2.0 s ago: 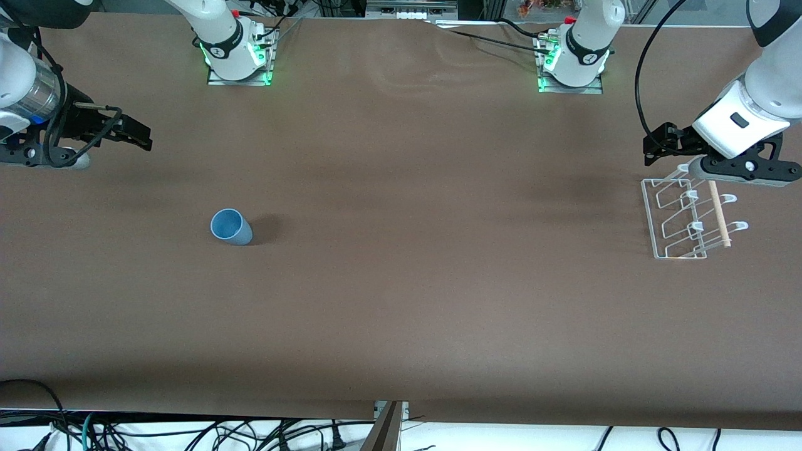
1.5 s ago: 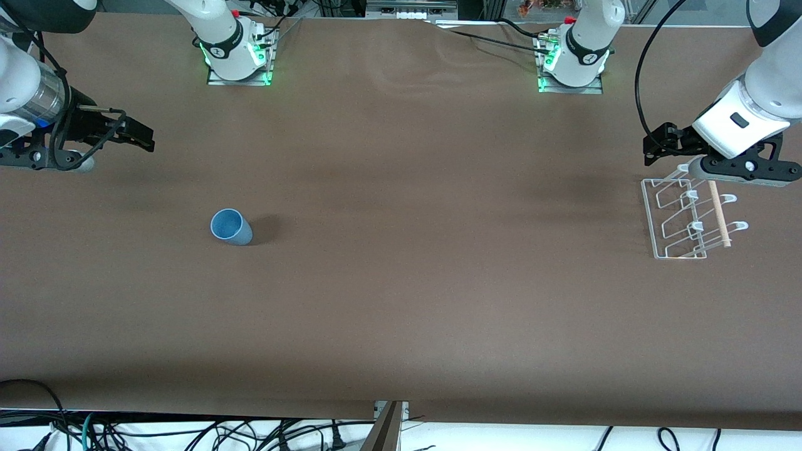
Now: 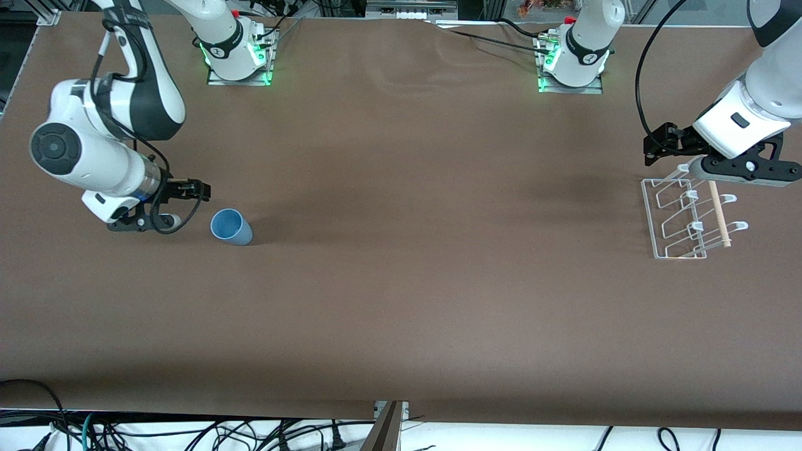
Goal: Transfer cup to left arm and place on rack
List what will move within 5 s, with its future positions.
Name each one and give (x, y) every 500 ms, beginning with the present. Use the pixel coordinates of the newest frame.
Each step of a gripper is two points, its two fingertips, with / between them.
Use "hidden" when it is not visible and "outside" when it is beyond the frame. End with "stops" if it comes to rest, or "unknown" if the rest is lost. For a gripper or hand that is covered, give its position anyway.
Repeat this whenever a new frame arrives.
blue plastic cup: (231, 227) (231, 227) (231, 227) (231, 224) (237, 218) (295, 212) (365, 201) (437, 182) (459, 187) stops
robot's left gripper: (648, 161)/(699, 167) (648, 161)/(699, 167) (648, 161)/(699, 167) (648, 161)/(699, 167) (648, 161)/(699, 167) (648, 161)/(699, 166) (616, 149)/(661, 160) (535, 158)/(568, 186) (503, 153)/(525, 195) (483, 169)/(495, 214) (467, 174)/(477, 218)
robot's right gripper: (167, 200)/(205, 198) (182, 215)/(217, 212) (193, 221)/(225, 219) (211, 227)/(218, 226) (222, 218)/(224, 218) (270, 212)/(272, 212) (350, 192)/(351, 193) (423, 169)/(424, 171) (445, 174)/(446, 176) stops

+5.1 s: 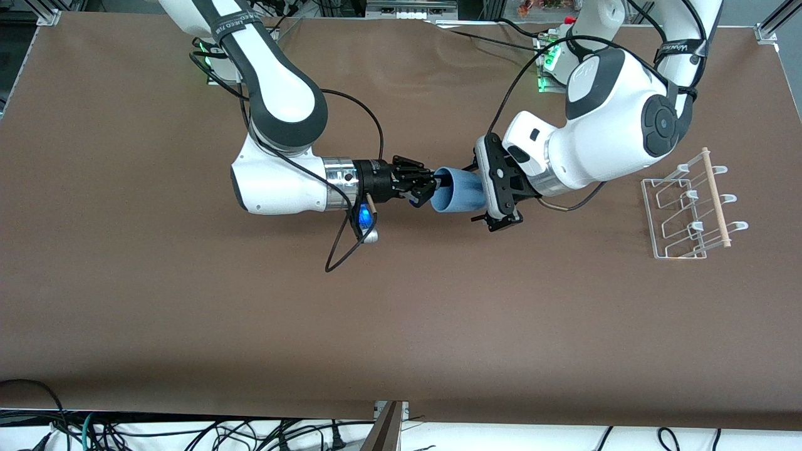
blue plastic cup: (464, 190) (466, 190) (487, 186) (540, 177) (576, 170) hidden hidden hidden hidden hidden (700, 159)
robot's left gripper: (466, 173)/(475, 218) (464, 178)/(469, 212) (472, 177)/(478, 211) (524, 166)/(528, 199) (613, 144)/(619, 177) (687, 135)/(700, 167) (698, 148)/(722, 171) (699, 138)/(725, 158) (696, 133)/(719, 151) (698, 138)/(721, 157) (697, 146)/(719, 164)
robot's right gripper: (450, 177)/(451, 179) (452, 177)/(453, 178) (442, 173)/(453, 190) (337, 189)/(356, 217) (210, 206)/(231, 230) (157, 201)/(187, 223) (130, 167)/(170, 183) (123, 155)/(165, 169) (121, 159)/(163, 170) (128, 162)/(170, 173) (127, 162)/(169, 172)

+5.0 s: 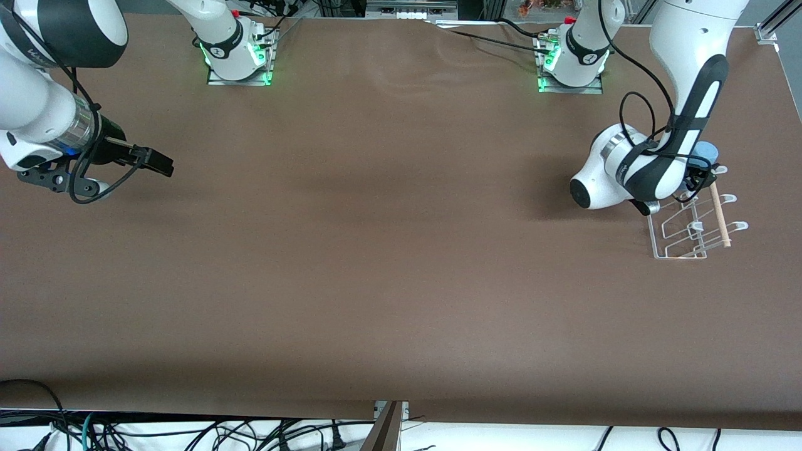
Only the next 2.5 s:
blue plastic cup: (700, 159) hidden hidden (667, 183) stops
robot's left gripper: (697, 146)/(719, 165) (694, 146)/(722, 170) (676, 143)/(719, 157) (648, 145)/(693, 156) (630, 166)/(679, 173) (641, 174)/(689, 172)

